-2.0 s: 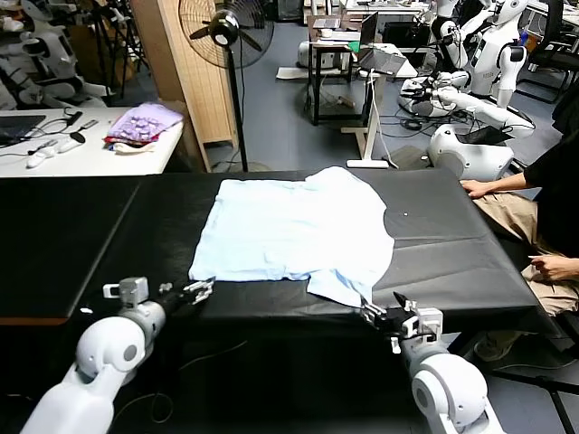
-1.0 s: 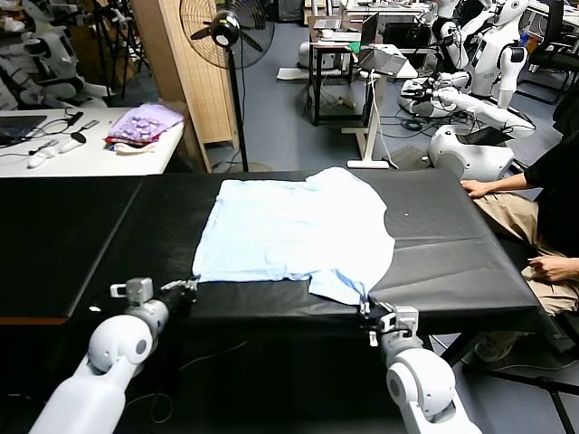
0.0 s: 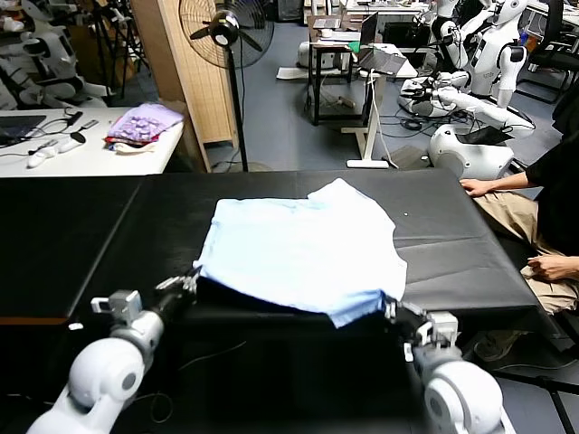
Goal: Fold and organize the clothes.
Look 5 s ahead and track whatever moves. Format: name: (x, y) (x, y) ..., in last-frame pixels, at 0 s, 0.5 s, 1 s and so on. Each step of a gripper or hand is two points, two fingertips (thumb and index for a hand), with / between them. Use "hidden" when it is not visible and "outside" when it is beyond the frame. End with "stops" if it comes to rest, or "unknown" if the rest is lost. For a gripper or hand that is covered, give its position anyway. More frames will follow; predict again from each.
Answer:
light blue t-shirt: (306, 251) (305, 236) (305, 235) (305, 235) (305, 235) (304, 244) (303, 256) stops
human hand on the right: (528, 258)/(530, 263) (528, 258)/(530, 263) (528, 258)/(530, 263) (528, 258)/(529, 263) (527, 258)/(529, 263) (527, 258)/(529, 263) (527, 258)/(529, 263) (527, 258)/(529, 263) (527, 257)/(529, 262) (528, 258)/(530, 262) (564, 267)/(567, 274)
robot's left gripper: (201, 264)/(204, 264) (207, 243)/(210, 243) (207, 233)/(213, 234) (198, 248)/(228, 250) (207, 265)/(219, 265) (204, 276)/(207, 276) (202, 295)/(207, 295) (176, 272)/(211, 274) (180, 210)/(210, 209) (191, 219)/(219, 218) (200, 224)/(222, 224)
robot's right gripper: (385, 271)/(382, 271) (381, 235)/(379, 235) (386, 237)/(367, 241) (405, 264)/(379, 268) (397, 275)/(394, 275) (405, 286)/(402, 286) (409, 298)/(398, 300) (425, 263)/(389, 268) (393, 195)/(363, 198) (366, 193)/(340, 197) (369, 203)/(346, 205)

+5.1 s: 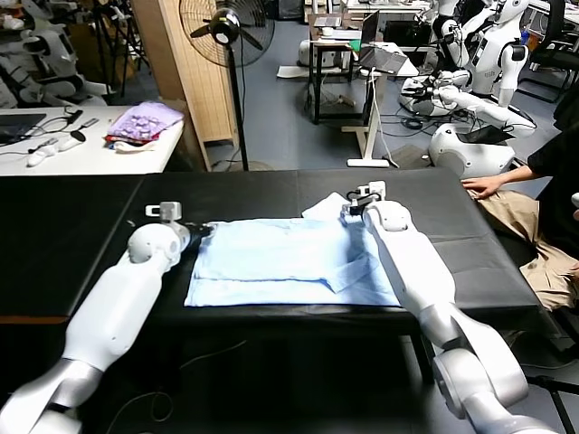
light blue t-shirt: (302, 259) (301, 258) (299, 255) (296, 261) (298, 271) (298, 273) (298, 273) (296, 271) (294, 269) stops
human hand on the left: (476, 197)/(462, 185) (489, 201)/(468, 190) stops
robot's left gripper: (204, 226)/(220, 226) (213, 222)/(215, 222) (206, 216)/(209, 216) (199, 229)/(201, 229) (200, 259)/(202, 260) (196, 267)/(209, 270) (191, 249)/(221, 249) (207, 254)/(221, 254) (202, 245)/(204, 245) (188, 244)/(213, 245) (183, 262)/(212, 260)
robot's right gripper: (367, 204)/(347, 206) (356, 202)/(354, 203) (358, 193)/(356, 193) (381, 220)/(378, 220) (386, 240)/(383, 241) (392, 248)/(372, 252) (404, 232)/(374, 235) (385, 240)/(375, 240) (377, 240)/(374, 239) (398, 237)/(368, 236) (403, 232)/(371, 232)

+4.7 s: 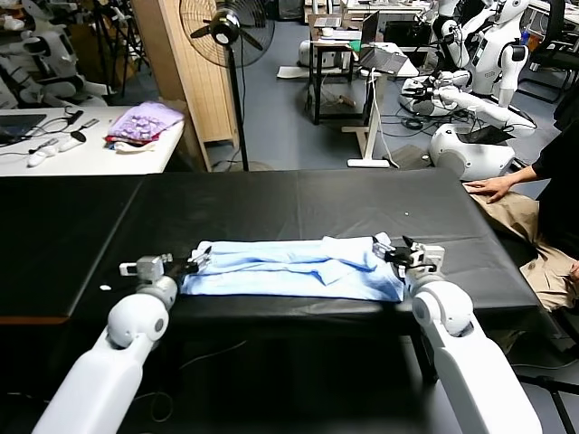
light blue t-shirt: (293, 268) (293, 268) (283, 267) (238, 264) (230, 263) (245, 263) stops
robot's left gripper: (183, 248)/(213, 247) (186, 267)/(213, 265) (202, 267)/(205, 266) (131, 238)/(135, 239) (191, 245)/(194, 246) (258, 247)/(262, 247) (273, 250)/(287, 251) (237, 231)/(269, 236) (190, 246)/(222, 248) (187, 252)/(211, 241) (193, 260)/(210, 245)
robot's right gripper: (404, 235)/(373, 234) (403, 231)/(372, 231) (406, 229)/(374, 228) (411, 228)/(378, 227) (411, 238)/(378, 237) (406, 241)/(373, 240) (397, 241)/(364, 241) (341, 237)/(311, 245) (312, 245)/(285, 259) (311, 222)/(280, 229) (323, 201)/(289, 206)

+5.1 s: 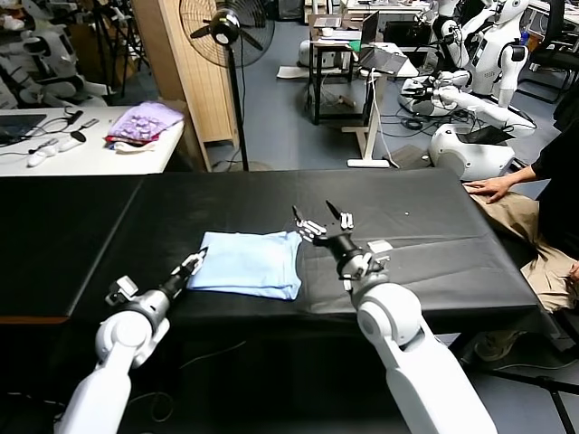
light blue t-shirt: (245, 264) (245, 264) (198, 260) (147, 252) (159, 252) (198, 261) (200, 260) (222, 258) (248, 256) (268, 256) (268, 256)
human hand on the right: (570, 270)/(571, 276) (572, 273)/(574, 279) (573, 274)/(575, 280) (573, 275)/(575, 281) (573, 275)/(574, 280) (573, 275)/(574, 280) (572, 276)/(574, 281) (567, 268)/(568, 274) (559, 260)/(558, 266) (550, 253)/(550, 259) (560, 261)/(558, 269)
robot's left gripper: (196, 260)/(209, 247) (208, 259)/(209, 258) (158, 240)/(161, 240) (88, 206)/(92, 207) (183, 227)/(186, 227) (250, 229)/(269, 234) (222, 207)/(258, 220) (192, 214)/(231, 224) (183, 220)/(221, 229) (181, 230)/(218, 236) (170, 251)/(208, 256)
robot's right gripper: (325, 201)/(291, 206) (342, 206)/(308, 210) (378, 233)/(344, 236) (381, 242)/(347, 244) (391, 250)/(356, 252) (362, 254)/(330, 259) (287, 256)/(260, 258) (255, 259)/(253, 259) (306, 256)/(304, 257) (351, 240)/(326, 245) (407, 252)/(369, 260)

